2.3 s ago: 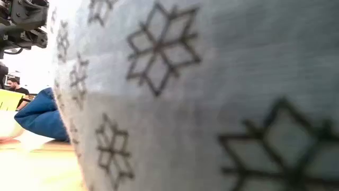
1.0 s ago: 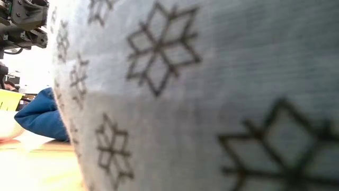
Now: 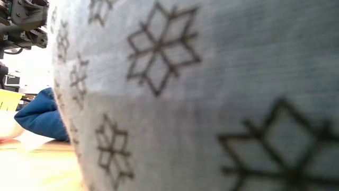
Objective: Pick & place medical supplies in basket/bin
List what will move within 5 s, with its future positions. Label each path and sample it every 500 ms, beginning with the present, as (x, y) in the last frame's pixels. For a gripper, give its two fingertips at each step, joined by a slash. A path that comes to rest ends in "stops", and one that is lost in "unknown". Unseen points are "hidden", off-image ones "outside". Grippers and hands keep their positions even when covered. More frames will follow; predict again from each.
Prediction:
robot's right gripper: (327, 17)/(326, 18) (327, 17)/(326, 18) (327, 17)/(326, 18) (327, 17)/(326, 18) (327, 17)/(326, 18) (327, 17)/(326, 18) (327, 17)/(326, 18) (327, 17)/(326, 18) (327, 17)/(326, 18) (327, 17)/(326, 18) (315, 20)/(314, 21)

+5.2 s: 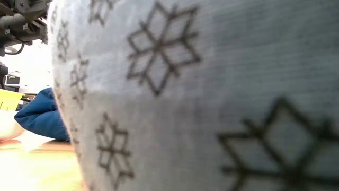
robot's left gripper: (88, 23)/(65, 1) (91, 29)/(72, 7) (104, 56)/(98, 48) (113, 51)/(105, 49) (116, 51)/(111, 51) (116, 51)/(111, 51) (116, 53)/(111, 51) (117, 57)/(112, 56) (120, 50)/(113, 45) (120, 33)/(111, 24) (116, 38)/(108, 30)
robot's right gripper: (302, 28)/(301, 29) (265, 41)/(264, 42) (221, 39)/(223, 41) (238, 64)/(231, 69) (274, 85)/(256, 88) (297, 118)/(273, 117) (301, 148)/(274, 140) (296, 146)/(293, 145) (241, 86)/(240, 86) (183, 54)/(183, 54) (192, 60)/(192, 60)

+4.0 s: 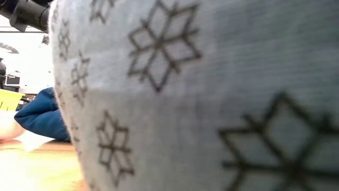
robot's left gripper: (120, 50)/(113, 45) (120, 33)/(111, 24) (116, 38)/(108, 30) (116, 42)/(108, 35) (116, 41)/(108, 34) (116, 42)/(108, 35) (116, 42)/(108, 35) (116, 41)/(107, 34) (116, 40)/(106, 33) stops
robot's right gripper: (241, 86)/(240, 86) (183, 54)/(183, 54) (192, 60)/(192, 60) (206, 93)/(206, 93) (212, 98)/(213, 98) (217, 102)/(217, 101) (238, 83)/(236, 82) (332, 85)/(323, 84) outside outside outside

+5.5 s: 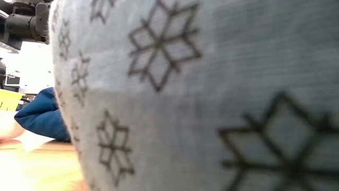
robot's left gripper: (115, 38)/(104, 31) (115, 38)/(104, 30) (115, 38)/(104, 30) (115, 38)/(104, 30) (115, 38)/(104, 30) (115, 38)/(104, 30) (115, 37)/(102, 28) (115, 37)/(102, 28) (115, 37)/(102, 28) (115, 37)/(102, 28) (113, 40)/(96, 28)
robot's right gripper: outside outside (299, 118)/(293, 110) (308, 136)/(289, 126) (313, 140)/(301, 134) (285, 117)/(285, 116) (249, 64)/(249, 64) (215, 86)/(215, 85) (213, 103)/(212, 102) (208, 103)/(205, 97) (197, 91)/(195, 83)

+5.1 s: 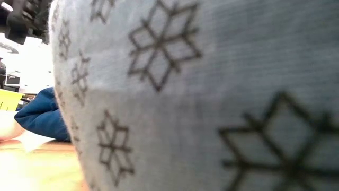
robot's left gripper: (110, 40)/(88, 23) (83, 18)/outside (22, 27)/outside outside outside outside outside outside outside outside (135, 12)/(133, 11)
robot's right gripper: (197, 88)/(195, 79) (199, 71)/(198, 58) (201, 57)/(202, 43) (202, 52)/(203, 38) (203, 50)/(204, 36) (203, 49)/(204, 35) (205, 41)/(206, 28) (201, 39)/(202, 27) (203, 44)/(202, 37) outside outside

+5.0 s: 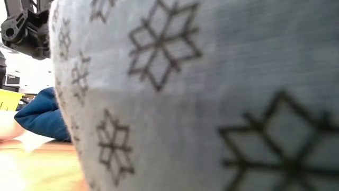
robot's left gripper: (135, 12)/(133, 11) (165, 35)/(165, 34) (182, 41)/(182, 39) (187, 41)/(186, 40) (186, 40)/(185, 39) (185, 44)/(174, 31) (166, 24)/(141, 9) (173, 34)/(155, 16) (164, 35)/(154, 22) (129, 53)/(120, 42) (119, 48)/(106, 39)
robot's right gripper: outside (175, 1)/(176, 12) (175, 25)/(178, 32) (176, 35)/(179, 38) (177, 37)/(178, 37) (178, 39)/(178, 40) (180, 46)/(180, 46) (181, 49)/(181, 49) (181, 51)/(182, 51) (187, 64)/(187, 64) (205, 95)/(205, 95)

